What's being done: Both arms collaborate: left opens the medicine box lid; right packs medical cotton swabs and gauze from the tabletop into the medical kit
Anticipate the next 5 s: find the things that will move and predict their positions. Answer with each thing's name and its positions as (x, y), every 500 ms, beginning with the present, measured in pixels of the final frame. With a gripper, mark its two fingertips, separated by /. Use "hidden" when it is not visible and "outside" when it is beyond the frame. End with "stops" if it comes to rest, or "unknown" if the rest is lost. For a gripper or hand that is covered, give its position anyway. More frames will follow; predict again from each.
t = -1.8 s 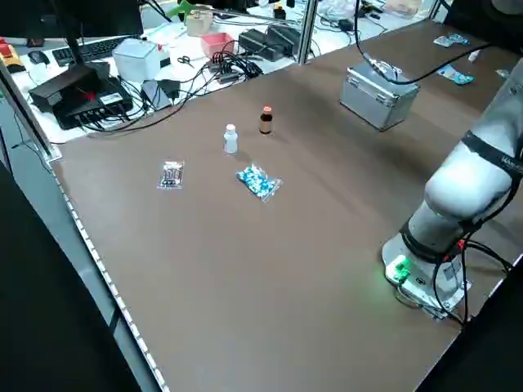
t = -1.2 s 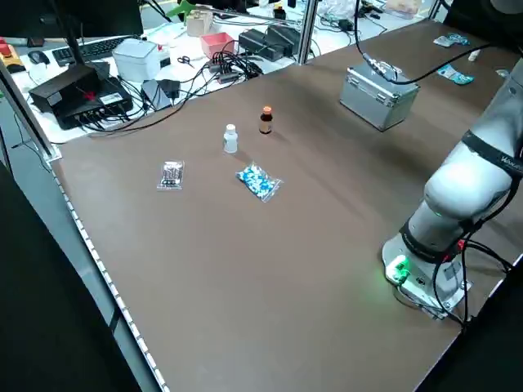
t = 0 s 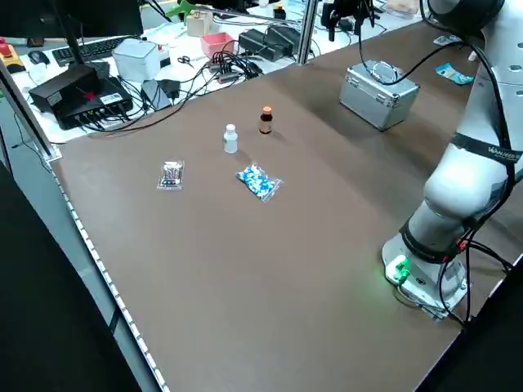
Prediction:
left gripper: (332, 41)/(357, 34) (348, 49)/(371, 42) (364, 57)/(384, 50) (377, 64)/(394, 57) (379, 67)/(392, 62) (382, 70)/(390, 66) stops
right gripper: outside outside outside outside outside (410, 56)/(416, 59) (399, 69)/(414, 77) (396, 72)/(411, 80) stops

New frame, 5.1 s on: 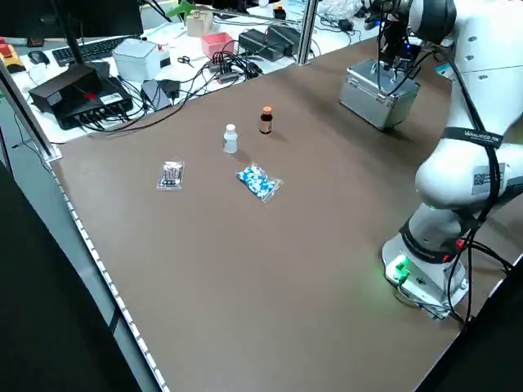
silver medicine box with hinged lid: (379, 96) (379, 93) (380, 90) (380, 87) stops
left gripper: (384, 70)/(388, 69) (383, 68)/(387, 66) (382, 65)/(386, 63) (380, 63)/(384, 61) (376, 64)/(380, 62) (372, 64)/(377, 63) (361, 66)/(367, 63) (340, 62)/(352, 57) (317, 50)/(338, 43) (309, 30)/(334, 26) (305, 22)/(330, 19)
right gripper: (395, 74)/(408, 82) (395, 74)/(407, 82) (395, 74)/(407, 82) (395, 74)/(407, 82) (394, 74)/(407, 81) (394, 74)/(406, 81) (394, 73)/(406, 81) (394, 73)/(406, 81) (394, 73)/(406, 81) (394, 73)/(406, 80) (399, 62)/(415, 67)

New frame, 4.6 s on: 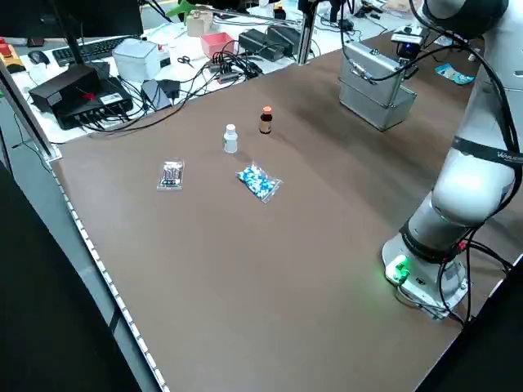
left gripper: (307, 26)/(333, 23) (304, 22)/(330, 18) (301, 17)/(326, 12) (295, 10)/(320, 6) stops
right gripper: (394, 73)/(406, 80) (400, 60)/(417, 64) (407, 46)/(428, 49) outside outside outside outside outside outside (449, 70)/(458, 73) (448, 73)/(453, 75)

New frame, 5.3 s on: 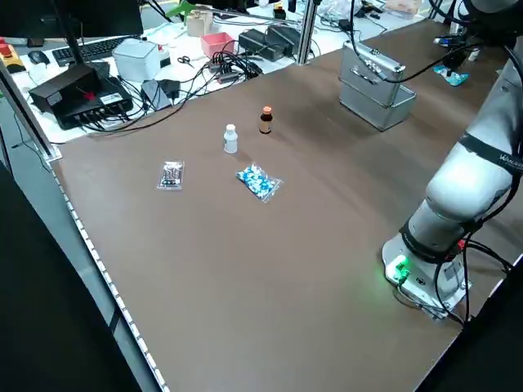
blue cotton swab packet: (450, 75) (441, 68) (426, 62) (409, 56) hidden hidden hidden hidden hidden hidden hidden
right gripper: (447, 74)/(450, 76) (438, 67)/(441, 69) (423, 61)/(426, 63) (405, 56)/(409, 58) (392, 58)/(399, 61) (389, 58)/(399, 62) (396, 49)/(407, 51) (394, 58)/(402, 60) (392, 67)/(398, 69) stops

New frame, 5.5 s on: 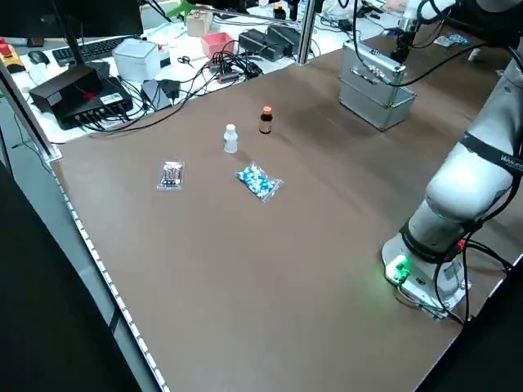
left gripper: (293, 21)/(318, 14) (287, 20)/(312, 13) (282, 20)/(307, 11) (280, 20)/(306, 11) (280, 20)/(306, 11) (280, 20)/(306, 11) (280, 20)/(306, 11) (281, 19)/(306, 11) (287, 14)/(312, 7) stops
right gripper: (392, 72)/(396, 73) (391, 64)/(397, 66) (389, 58)/(398, 60) (388, 63)/(399, 65) (387, 61)/(400, 65) outside outside outside outside outside outside

